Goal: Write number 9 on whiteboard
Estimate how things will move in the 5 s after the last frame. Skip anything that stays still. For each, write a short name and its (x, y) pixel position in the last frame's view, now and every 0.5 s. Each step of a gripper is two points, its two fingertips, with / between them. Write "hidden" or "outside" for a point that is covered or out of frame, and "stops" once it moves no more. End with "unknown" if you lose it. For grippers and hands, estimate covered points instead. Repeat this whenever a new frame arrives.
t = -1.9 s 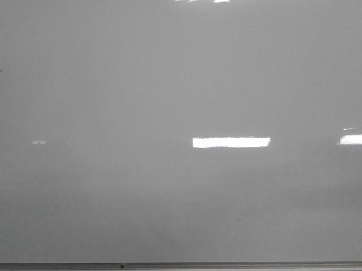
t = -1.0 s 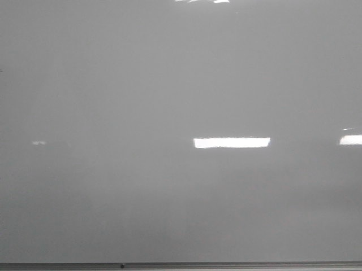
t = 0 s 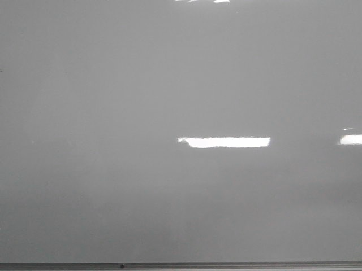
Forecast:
black marker with red taped attachment: hidden hidden hidden hidden hidden hidden (15, 88) (104, 64) (159, 53) (165, 53) (165, 53)
left gripper: outside outside outside outside outside outside (19, 122)/(22, 86) (99, 107)/(96, 83) (146, 107)/(142, 87) (150, 110)/(147, 90) (151, 110)/(147, 89)

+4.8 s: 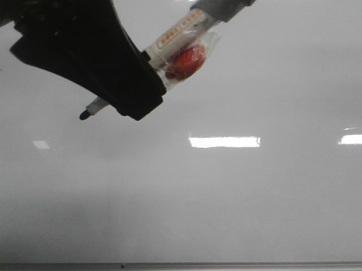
black marker with red taped attachment: (165, 53) (166, 53) (166, 53) (166, 53) (166, 53) (173, 57) (194, 56) (194, 45) (181, 71) (187, 74) (205, 52)
left gripper: (150, 110)/(147, 89) (151, 110)/(148, 90) (151, 110)/(148, 90) (152, 111)/(147, 90) (155, 119)/(147, 89) (115, 105)/(109, 74) (24, 63)/(29, 44) outside outside outside outside
right gripper: outside outside outside (204, 11)/(221, 36) (195, 25)/(215, 45) (195, 40)/(216, 57) (209, 45)/(222, 60) (201, 39)/(209, 51) (186, 66)/(192, 76) (193, 69)/(200, 79) (211, 46)/(218, 56)

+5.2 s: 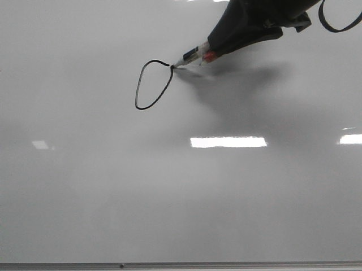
black marker with red taped attachment: (204, 49) (204, 178) (159, 82) (129, 75) (99, 69) (101, 67) (101, 67) (58, 50) hidden hidden hidden
left gripper: outside outside outside outside (83, 107)/(87, 81) (84, 106)/(88, 80) (84, 106)/(88, 80) (49, 76)/(55, 54) outside outside outside
right gripper: (210, 43)/(217, 54) (210, 172)/(220, 183) (169, 74)/(186, 88) (139, 67)/(163, 81) (108, 60)/(139, 74) (88, 59)/(122, 72) outside outside outside outside outside

